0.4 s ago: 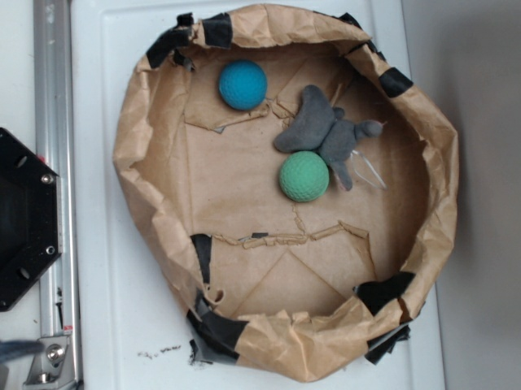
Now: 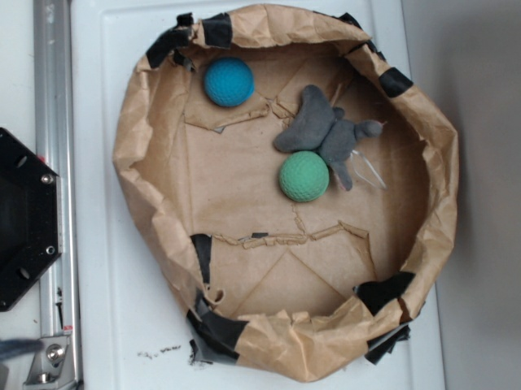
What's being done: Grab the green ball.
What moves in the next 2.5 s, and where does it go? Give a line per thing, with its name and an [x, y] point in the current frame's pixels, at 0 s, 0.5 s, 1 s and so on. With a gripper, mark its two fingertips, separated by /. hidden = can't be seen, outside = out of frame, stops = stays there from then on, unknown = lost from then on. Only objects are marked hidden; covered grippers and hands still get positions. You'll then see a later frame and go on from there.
green ball: [304, 176] [304, 176] [304, 176] [304, 176] [296, 175] [287, 175]
black robot gripper: outside [160, 195]/[204, 128] [230, 197]/[264, 126] [294, 185]/[321, 115] [291, 190]/[315, 121] [278, 199]/[300, 130]

